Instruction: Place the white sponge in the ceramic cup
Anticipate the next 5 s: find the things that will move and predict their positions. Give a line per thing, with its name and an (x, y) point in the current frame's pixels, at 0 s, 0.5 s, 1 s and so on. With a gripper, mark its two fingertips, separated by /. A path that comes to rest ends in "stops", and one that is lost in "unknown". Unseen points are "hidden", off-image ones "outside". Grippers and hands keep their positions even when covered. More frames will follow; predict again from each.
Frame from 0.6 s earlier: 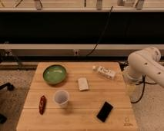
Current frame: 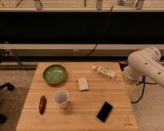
robot's right gripper: (126, 95)/(122, 76) (126, 95)/(122, 76) (126, 95)/(122, 76) (117, 92)/(112, 74) (112, 91)/(106, 74) (108, 89)/(101, 73) (103, 88)/(96, 72) (101, 87)/(92, 72) (98, 86)/(89, 73) (96, 86)/(85, 73) (93, 85)/(82, 74)

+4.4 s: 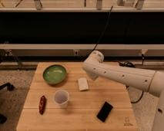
robot's right gripper: (96, 86)/(86, 73) (94, 85)/(83, 73) (91, 84)/(80, 74) (90, 84)/(79, 74) (90, 86)/(79, 76) (90, 87)/(78, 78) (89, 88)/(78, 79) (89, 89)/(78, 80) (89, 89)/(78, 81) (86, 87)/(81, 84) (84, 86)/(83, 85)

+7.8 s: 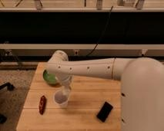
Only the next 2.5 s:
white sponge: (66, 90) (65, 93) (63, 90) (60, 92) (59, 95) (59, 98)
robot's right gripper: (69, 89)/(68, 89) (68, 92)/(67, 91) (66, 89)/(65, 89) (64, 91)/(61, 91) (67, 95)/(52, 93) (68, 97)/(49, 94)

